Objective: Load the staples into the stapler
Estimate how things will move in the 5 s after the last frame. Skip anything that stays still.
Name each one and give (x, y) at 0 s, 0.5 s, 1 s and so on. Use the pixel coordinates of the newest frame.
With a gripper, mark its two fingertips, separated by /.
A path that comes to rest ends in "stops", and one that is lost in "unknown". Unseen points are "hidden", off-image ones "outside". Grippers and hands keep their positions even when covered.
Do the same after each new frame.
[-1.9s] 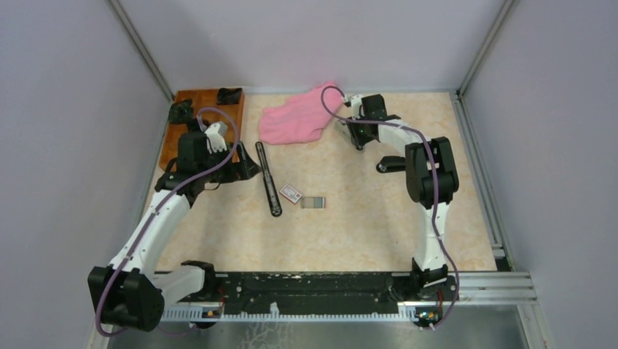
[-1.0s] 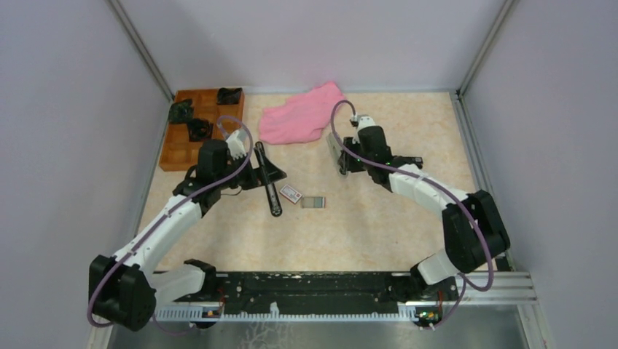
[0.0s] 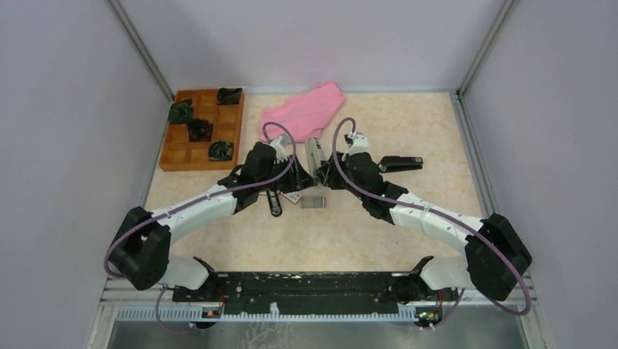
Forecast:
silver-grey stapler: (315, 160) (315, 161) (315, 162) (313, 161) (311, 166) (323, 171) (327, 175) (323, 175) (319, 175) (319, 169) (319, 167)
robot's left gripper: (309, 183)/(317, 182) (316, 180)/(316, 180) (315, 181)/(315, 181) (306, 181)/(306, 181) (305, 191)/(305, 191) (312, 206)/(312, 206) (316, 214)/(316, 214) (317, 217)/(317, 217) (316, 209)/(316, 209) (318, 205)/(318, 205) (321, 203)/(321, 203)
robot's right gripper: (316, 171)/(323, 171) (315, 173)/(322, 173) (319, 175)/(325, 175) (329, 158)/(335, 158) (334, 141)/(339, 141) (331, 135)/(336, 136) (330, 142)/(335, 144) (332, 125)/(348, 129) (335, 126)/(353, 131) (323, 168)/(339, 170) (322, 167)/(333, 168)

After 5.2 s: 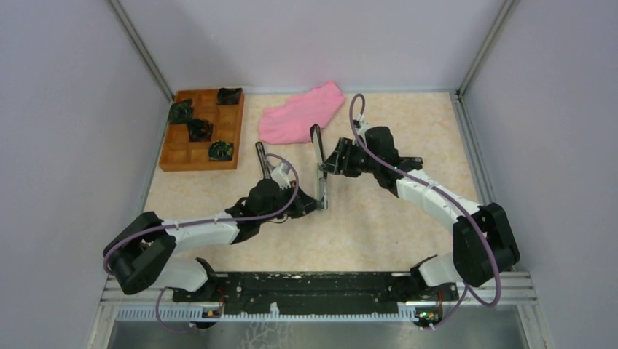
silver-grey stapler: (320, 168) (320, 167) (320, 167) (328, 169) (338, 172) stops
robot's left gripper: (321, 203)/(321, 203) (322, 203)/(322, 203) (322, 204)/(322, 204) (313, 196)/(323, 194) (279, 191)/(297, 186) (259, 194)/(279, 187) (257, 194)/(277, 188) (258, 196)/(278, 191) (262, 200)/(282, 195) (266, 201)/(285, 196) (267, 202)/(286, 198)
robot's right gripper: (320, 167)/(330, 169) (320, 171)/(325, 172) (320, 171)/(324, 171) (330, 168)/(334, 167) (340, 169)/(344, 168) (338, 173)/(345, 171) (341, 158)/(365, 155) (379, 143)/(404, 146) (385, 165)/(409, 168) (388, 164)/(411, 170) (393, 163)/(407, 170)

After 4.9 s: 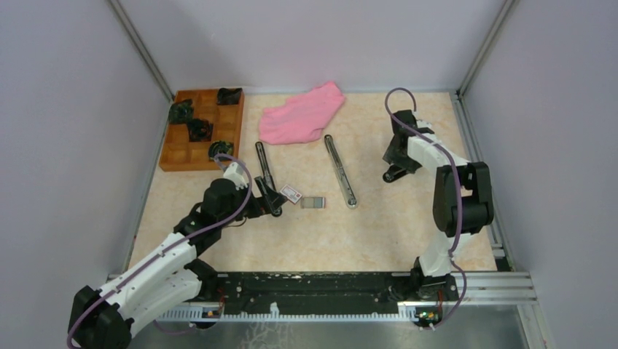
black stapler: (401, 169) (398, 168) (380, 164) (354, 158) (333, 155) (319, 158) (313, 160) (308, 164) (303, 168) stops
robot's left gripper: (267, 202)/(286, 198) (273, 205)/(291, 201) (282, 208)/(298, 203) (296, 197)/(312, 192) (307, 188)/(321, 184) (311, 183)/(317, 181) (313, 181)/(316, 180) (312, 182)/(312, 182) (307, 186)/(308, 186) stops
robot's right gripper: (393, 164)/(408, 171) (396, 165)/(402, 168) (385, 163)/(390, 167) (360, 151)/(366, 154) (330, 157)/(336, 158) (318, 160)/(324, 161) (314, 164)/(320, 165) (307, 166)/(320, 167) (304, 170)/(317, 170) (304, 177)/(315, 176) (305, 179)/(311, 179)

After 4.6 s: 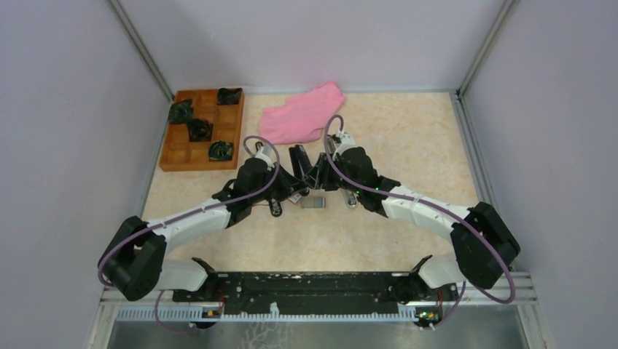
black stapler: (302, 167) (305, 169) (308, 172) (311, 174) (319, 178) (321, 179) (314, 176) (311, 174) (311, 173) (314, 173) (334, 168)
robot's left gripper: (307, 185)/(307, 185) (302, 189)/(303, 188) (297, 197)/(297, 196) (303, 209)/(304, 209) (310, 217)/(310, 217) (313, 216)/(313, 216) (311, 211)/(311, 211) (313, 206)/(314, 206) (315, 204)/(315, 204) (314, 204)/(315, 203) (305, 198)/(315, 195)
robot's right gripper: (304, 178)/(313, 177) (305, 180)/(311, 179) (319, 158)/(325, 158) (328, 132)/(334, 133) (322, 138)/(328, 139) (326, 126)/(346, 130) (330, 137)/(351, 140) (311, 166)/(329, 167) (310, 168)/(320, 169) (313, 170)/(314, 170) (335, 167)/(339, 167)

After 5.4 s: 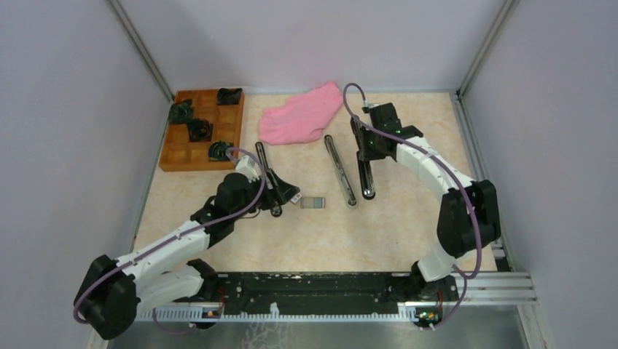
robot's left gripper: (280, 192)/(297, 188) (261, 193)/(281, 186) (260, 196)/(280, 189) (261, 198)/(281, 191) (260, 204)/(280, 197) (261, 209)/(280, 202) stops
robot's right gripper: (362, 157)/(366, 156) (364, 165)/(367, 164) (359, 167)/(367, 164) (350, 160)/(364, 156) (323, 182)/(333, 180) (309, 197)/(317, 195) (310, 202)/(315, 201) (311, 205)/(315, 204) (308, 204)/(310, 203) (312, 200)/(317, 199) (312, 200)/(317, 199)

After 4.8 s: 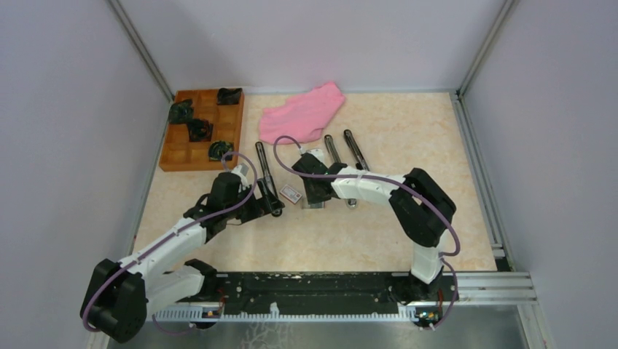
robot's left gripper: (264, 212)/(283, 204) (264, 212)/(283, 205) (264, 212)/(283, 205) (261, 212)/(281, 204) (257, 202)/(278, 194) (250, 180)/(273, 176) (239, 171)/(265, 169) (236, 172)/(261, 170) stops
robot's right gripper: (312, 199)/(317, 198) (313, 201)/(317, 200) (315, 201)/(317, 200) (315, 189)/(318, 188) (351, 172)/(353, 171) (370, 165)/(373, 164) (371, 166)/(373, 165) (370, 170)/(372, 169) stops

